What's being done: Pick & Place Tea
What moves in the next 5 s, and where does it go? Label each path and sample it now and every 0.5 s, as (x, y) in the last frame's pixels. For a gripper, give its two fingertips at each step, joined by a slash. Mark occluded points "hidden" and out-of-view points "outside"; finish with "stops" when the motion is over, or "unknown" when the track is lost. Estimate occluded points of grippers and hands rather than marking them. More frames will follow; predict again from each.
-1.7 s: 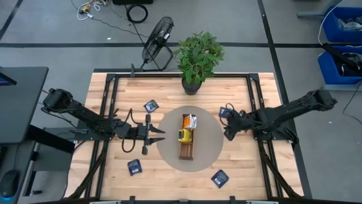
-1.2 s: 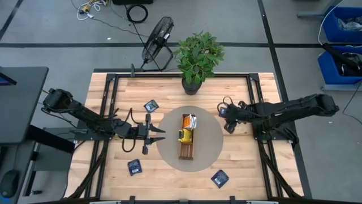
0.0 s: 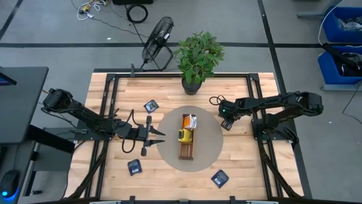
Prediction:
dark blue tea packet: hidden hidden (214, 118) (209, 126) (203, 133) (199, 135) (196, 136) (192, 136) (189, 135) (188, 135) (187, 140)
robot's left gripper: (166, 135)/(165, 141) (166, 135)/(165, 141) (166, 135)/(165, 141) (166, 134)/(165, 138) (167, 137)/(167, 141) (178, 137)/(178, 141) (184, 136)/(184, 140) (184, 135)/(184, 139) (184, 136)/(184, 139) (184, 137)/(184, 137) (182, 144)/(182, 144)
robot's right gripper: (227, 119)/(229, 116) (226, 118)/(226, 118) (221, 120)/(221, 120) (215, 126)/(215, 126) (208, 135)/(208, 135) (203, 134)/(203, 134) (200, 134)/(200, 134) (197, 134)/(197, 134) (195, 132)/(195, 132) (193, 133)/(193, 133) (198, 134)/(198, 131)

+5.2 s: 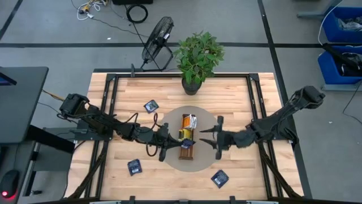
dark blue tea packet: (187, 143) (187, 140) (188, 140) (187, 140) (187, 141) (189, 142) (190, 148) (190, 147) (191, 149) (191, 151) (191, 152)
robot's left gripper: (181, 144)/(181, 144) (182, 142)/(182, 142) (182, 141)/(182, 141) (182, 141)/(182, 141) (181, 144)/(181, 145) (175, 143)/(174, 147) (168, 137)/(167, 140) stops
robot's right gripper: (199, 138)/(200, 131) (195, 141)/(195, 133) (193, 141)/(192, 134) (189, 142)/(188, 138) (190, 141)/(190, 141) (193, 142)/(193, 142) (194, 149)/(194, 149) (194, 150)/(194, 150) (197, 153)/(197, 153) (195, 153)/(195, 153) (194, 154)/(193, 154)

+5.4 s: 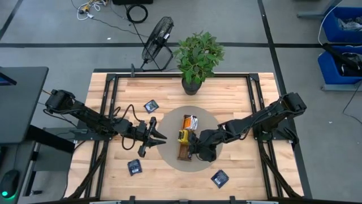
dark blue tea packet: (220, 178) (220, 178) (220, 178) (220, 178) (220, 178) (220, 178) (220, 178) (220, 176) (222, 170) stops
robot's right gripper: (191, 153)/(188, 151) (194, 159)/(191, 155) (202, 169)/(201, 164) (215, 174)/(215, 170) (216, 164)/(216, 162) (220, 170)/(222, 166) (221, 177)/(225, 171) (224, 170)/(224, 170) (225, 159)/(225, 159) (222, 162)/(223, 161) (223, 168)/(226, 160)

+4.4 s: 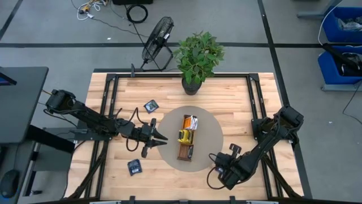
dark blue tea packet: (221, 168) (221, 169) (222, 169) (221, 168) (221, 167) (211, 155) (200, 146) (190, 140) (181, 135) (176, 132) (176, 129)
robot's left gripper: (168, 140)/(167, 144) (168, 140)/(167, 144) (168, 140)/(167, 144) (168, 140)/(167, 144) (168, 140)/(167, 144) (168, 140)/(167, 144) (168, 141)/(167, 144) (169, 134)/(168, 138) (169, 130)/(169, 137) (170, 127)/(170, 134) (175, 128)/(176, 135)
robot's right gripper: (223, 160)/(223, 160) (223, 167)/(226, 160) (223, 167)/(226, 161) (223, 163)/(223, 162) (222, 161)/(222, 161) (212, 152)/(212, 152) (201, 139)/(201, 139) (189, 132)/(189, 132) (182, 129)/(182, 129) (176, 127)/(176, 127) (175, 124)/(175, 124)

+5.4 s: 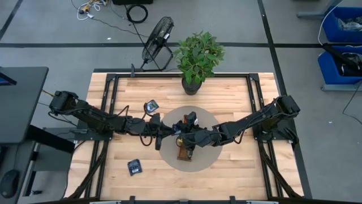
dark blue tea packet: (176, 129) (174, 125) (172, 125) (171, 126) (171, 126) (171, 126) hidden hidden (182, 148) (187, 149) (189, 150)
robot's left gripper: (176, 131)/(176, 132) (174, 130)/(174, 131) (169, 127)/(170, 127) (169, 130)/(169, 130) (170, 129)/(170, 129) (169, 129)/(169, 129) (169, 129)/(170, 132) (165, 138)/(166, 145) (154, 144)/(152, 152) (154, 140)/(153, 148) (157, 134)/(156, 142)
robot's right gripper: (177, 124)/(177, 124) (181, 129)/(181, 126) (181, 133)/(179, 124) (176, 130)/(173, 122) (172, 129)/(169, 122) (172, 125)/(170, 122) (171, 123)/(171, 123) (175, 134)/(175, 134) (180, 146)/(180, 146) (189, 154)/(189, 154) (193, 151)/(193, 151)

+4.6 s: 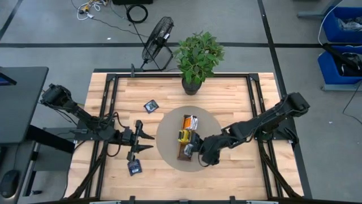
robot's left gripper: (155, 139)/(153, 147) (157, 135)/(156, 142) (157, 135)/(156, 143) (157, 136)/(156, 143) (157, 136)/(156, 143) (158, 131)/(158, 138) (158, 120)/(160, 126) (158, 114)/(160, 119) (149, 104)/(153, 106) (146, 98)/(149, 100) (142, 97)/(146, 99)
robot's right gripper: (192, 151)/(192, 151) (194, 151)/(194, 151) (193, 151)/(193, 151) (192, 151)/(192, 151) (192, 152)/(190, 151) (186, 145)/(184, 143) (191, 155)/(189, 152) (201, 143)/(200, 140) (204, 142)/(203, 139) stops

